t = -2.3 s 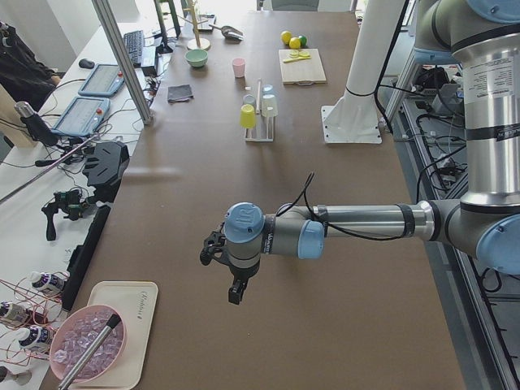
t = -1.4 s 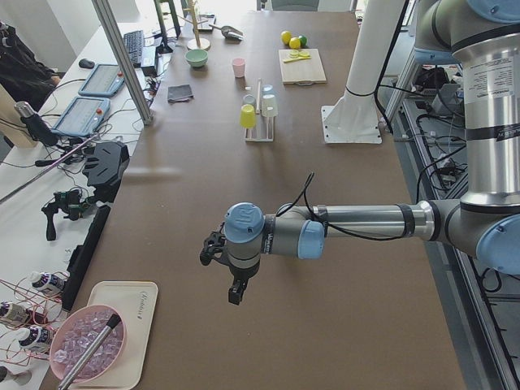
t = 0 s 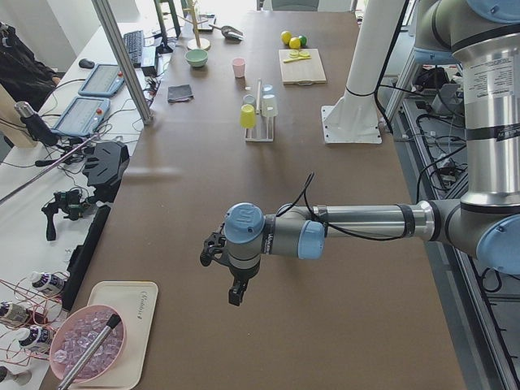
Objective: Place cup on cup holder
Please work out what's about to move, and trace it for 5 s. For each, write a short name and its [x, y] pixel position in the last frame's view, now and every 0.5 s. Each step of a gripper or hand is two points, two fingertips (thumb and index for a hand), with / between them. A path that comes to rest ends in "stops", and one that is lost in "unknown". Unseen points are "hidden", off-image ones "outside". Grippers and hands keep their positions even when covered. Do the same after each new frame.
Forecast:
hand on the right: [58, 80]/[59, 84] [39, 67]/[35, 72] [19, 55]/[13, 60] [2, 47]/[0, 50] outside outside outside outside outside [4, 77]/[6, 84] [4, 77]/[7, 83]
robot's left gripper: [239, 299]/[250, 271] [239, 300]/[250, 272] [239, 301]/[250, 273] [239, 301]/[250, 273] [238, 299]/[249, 271] [216, 285]/[228, 258] [206, 264]/[218, 239] [217, 244]/[228, 222] [229, 242]/[239, 220] [236, 234]/[244, 214] [246, 231]/[253, 212]
robot's right gripper: [261, 9]/[263, 2] [258, 9]/[259, 3] [252, 11]/[251, 5] [249, 14]/[248, 8] [244, 16]/[243, 9] [238, 24]/[236, 16] [231, 37]/[225, 27] [224, 51]/[216, 42] [231, 69]/[219, 61] [240, 75]/[227, 70] [244, 75]/[231, 71]

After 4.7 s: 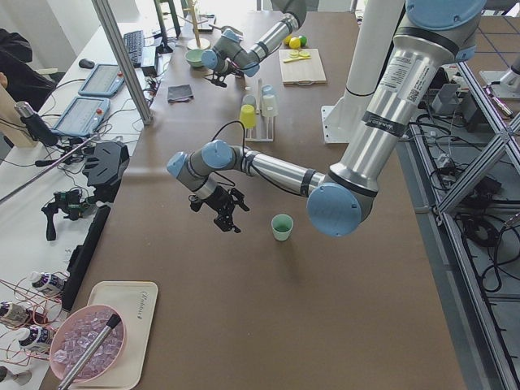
pink cup: [239, 67] [239, 67] [239, 67] [239, 67] [239, 67] [239, 61] [239, 52] [239, 43] [238, 36] [237, 29] [234, 27]
robot's left gripper: [239, 232]/[247, 212] [249, 231]/[257, 212] [256, 237]/[263, 218] [260, 241]/[267, 222] [264, 242]/[270, 224] [265, 241]/[271, 222] [267, 241]/[273, 222] [271, 241]/[277, 222] [273, 241]/[279, 222] stops
robot's right gripper: [242, 75]/[229, 71] [245, 75]/[232, 71] [246, 73]/[232, 70] [247, 71]/[234, 69] [248, 70]/[234, 68] [248, 68]/[238, 66] [248, 58]/[237, 56] [249, 43]/[239, 39] [249, 38]/[241, 33] [245, 33]/[239, 29] [242, 35]/[235, 32]

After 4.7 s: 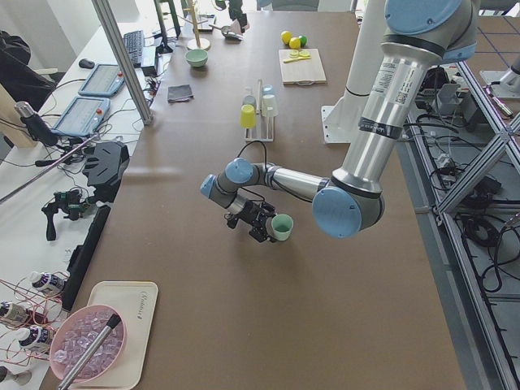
green cup: [282, 227] [282, 227] [282, 227] [283, 224] [285, 220] [284, 216] [267, 206] [250, 199] [236, 196] [230, 181] [229, 159]
pink cup: [236, 26] [232, 28] [228, 30] [225, 33] [222, 35] [221, 39] [234, 51] [240, 61] [236, 69] [235, 73] [235, 76]
robot's left gripper: [276, 241]/[281, 223] [277, 242]/[282, 223] [277, 242]/[283, 223] [279, 241]/[284, 224] [284, 236]/[287, 223] [284, 229]/[288, 215] [268, 219]/[274, 206] [242, 212]/[249, 200] [226, 206]/[234, 194] [216, 203]/[225, 191] [213, 179]/[221, 166]
robot's right gripper: [243, 34]/[237, 30] [240, 36]/[233, 33] [231, 41]/[222, 38] [224, 42]/[213, 38] [220, 40]/[209, 35] [224, 46]/[212, 41] [237, 55]/[225, 52] [243, 65]/[232, 61] [239, 74]/[228, 69] [236, 79]/[225, 74] [235, 81]/[224, 75]

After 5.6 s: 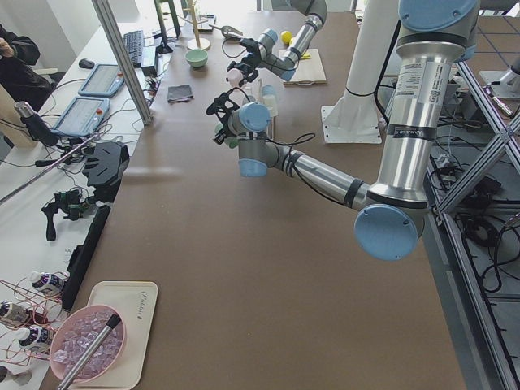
green cup: [227, 135] [233, 115] [239, 94] [246, 88] [254, 87] [263, 90] [272, 93] [269, 92] [266, 91] stops
pink cup: [236, 79] [237, 79] [238, 79] [241, 79] [244, 80] [246, 81] [248, 82] [248, 86] [249, 89] stops
robot's left gripper: [217, 143]/[228, 131] [222, 112]/[235, 101] [229, 91]/[242, 82] [236, 83]/[249, 74] [253, 87]/[265, 79] [264, 95]/[276, 87] [264, 94]/[275, 87] [260, 92]/[271, 85] stops
robot's right gripper: [238, 85]/[226, 79] [245, 88]/[233, 84] [247, 87]/[234, 83] [249, 86]/[236, 82] [250, 84]/[237, 82] [251, 85]/[238, 83] [253, 87]/[239, 85] [257, 87]/[240, 84] [257, 86]/[240, 84] [256, 85]/[239, 84] [252, 82]/[235, 81]

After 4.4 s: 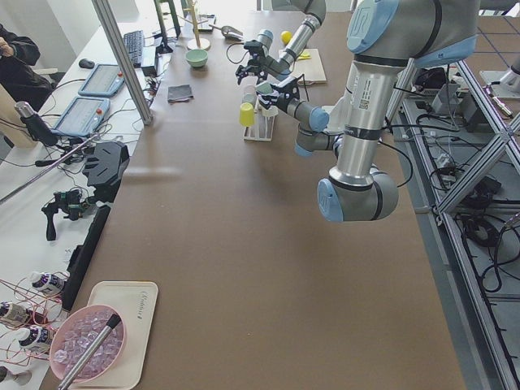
green cup: [264, 91] [264, 93] [263, 95] [264, 98] [265, 102] [267, 106] [267, 110] [267, 114] stops
hand on the right: [6, 46]/[1, 50] [6, 45]/[1, 49] [5, 44]/[0, 48] [5, 43]/[0, 47] [4, 40]/[0, 43] [3, 37]/[0, 41] [4, 37]/[0, 40] [4, 36]/[0, 39] [6, 34]/[0, 36] [9, 32]/[1, 31] [10, 30]/[2, 28]
robot's left gripper: [257, 93]/[268, 86] [257, 93]/[268, 86] [256, 94]/[267, 87] [256, 96]/[267, 89] [257, 99]/[267, 92] [255, 100]/[270, 90] [251, 91]/[266, 81] [232, 79]/[248, 70] [213, 105]/[230, 98] [208, 136]/[226, 128] [227, 184]/[244, 171]
robot's right gripper: [256, 85]/[239, 84] [253, 83]/[236, 82] [246, 76]/[229, 75] [235, 67]/[218, 66] [225, 57]/[211, 58] [218, 57]/[206, 57] [213, 59]/[206, 60] [206, 51]/[200, 53] [216, 43]/[209, 45] [232, 41]/[224, 42] [248, 42]/[240, 43]

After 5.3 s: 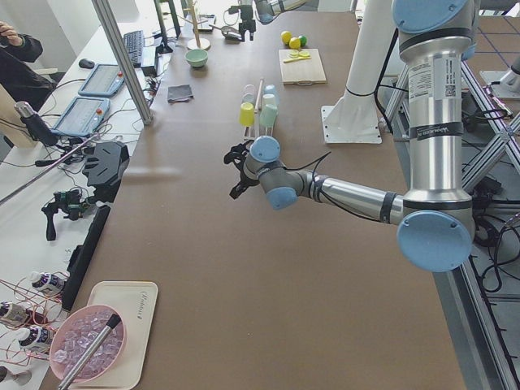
hand on the right: [11, 29]/[2, 27] [10, 30]/[2, 28] [9, 30]/[2, 28] [9, 30]/[2, 28] [9, 30]/[2, 28] [12, 32]/[5, 32] [28, 50]/[28, 54] [45, 67]/[52, 76] outside outside outside
robot's left gripper: [241, 208]/[257, 192] [249, 251]/[255, 228] [254, 281]/[255, 255] [260, 306]/[262, 275] [258, 307]/[260, 275] [253, 297]/[252, 266] stops
robot's right gripper: [254, 42]/[247, 43] [256, 44]/[251, 44] [242, 38]/[238, 38] [231, 32]/[233, 32] [229, 30]/[234, 29] [233, 27]/[236, 22] [244, 15]/[243, 8] [257, 10]/[257, 2] stops

